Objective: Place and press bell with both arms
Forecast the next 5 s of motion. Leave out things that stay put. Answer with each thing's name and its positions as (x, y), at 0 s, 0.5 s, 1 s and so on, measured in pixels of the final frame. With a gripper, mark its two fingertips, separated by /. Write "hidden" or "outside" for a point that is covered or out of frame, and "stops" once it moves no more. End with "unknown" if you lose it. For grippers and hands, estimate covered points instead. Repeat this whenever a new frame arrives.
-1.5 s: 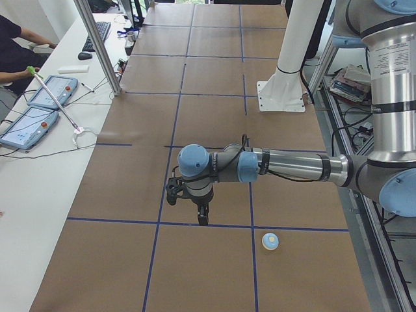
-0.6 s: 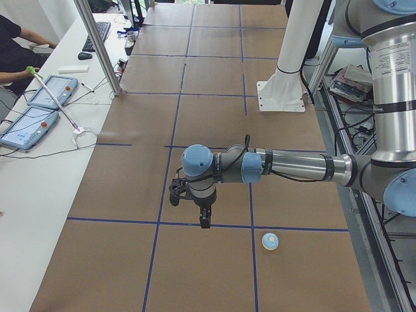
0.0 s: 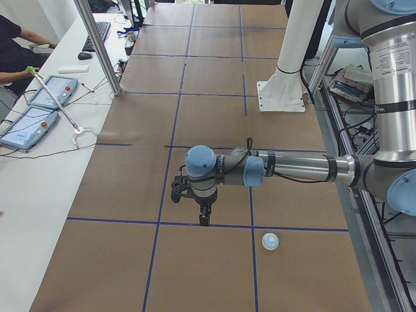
robot's left gripper: (207, 222)/(210, 200) (222, 221)/(225, 200) (248, 248)/(247, 225) (260, 249)/(260, 227) (264, 250)/(264, 229) (266, 251)/(266, 230) (267, 250)/(267, 232) (262, 234)/(263, 219) (241, 193)/(242, 180) (213, 152)/(213, 139) (194, 121)/(194, 110)

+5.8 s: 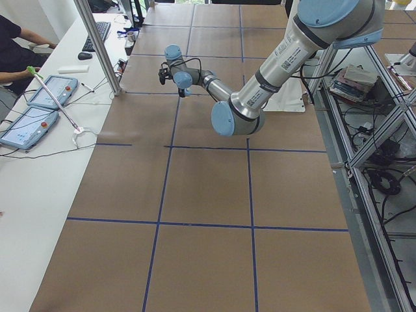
small blue bell: (186, 92) (192, 85) (195, 87) (196, 89) (194, 91) (194, 92) (194, 92) (194, 92) hidden hidden hidden
robot's left gripper: (184, 98)/(184, 89) (191, 91)/(190, 83) (195, 93)/(194, 87) (196, 94)/(194, 88) (193, 95)/(191, 85) (186, 90)/(184, 79) (186, 101)/(184, 87) (187, 118)/(188, 104) (189, 131)/(191, 117) (190, 137)/(193, 123) (190, 137)/(193, 123)
robot's right gripper: (214, 4)/(212, 2) (214, 5)/(212, 2) (214, 6)/(213, 3) (214, 6)/(213, 3) (214, 6)/(213, 3) (209, 7)/(208, 4) (198, 19)/(199, 15) (199, 49)/(201, 43) (195, 70)/(196, 66) (192, 82)/(192, 82) (193, 86)/(193, 86)

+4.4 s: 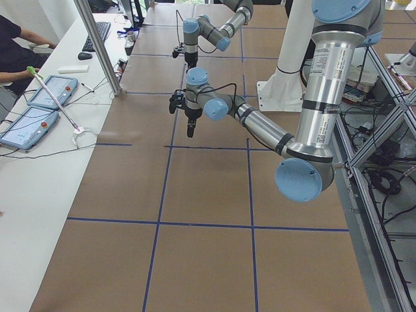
robot's left gripper: (190, 137)/(193, 122) (190, 137)/(193, 123) (190, 136)/(193, 122) (193, 138)/(196, 123) (194, 137)/(196, 123) (194, 140)/(197, 125) (199, 148)/(204, 133) (193, 182)/(201, 163) (186, 219)/(194, 197) (187, 216)/(191, 193) (193, 221)/(196, 198)
robot's right gripper: (192, 81)/(192, 81) (193, 85)/(193, 85) (194, 87)/(194, 87) (194, 90)/(194, 90) (194, 88)/(194, 88) (195, 51)/(195, 51) (198, 22)/(198, 21) (205, 5)/(205, 1) outside (210, 2)/outside (210, 3)/outside

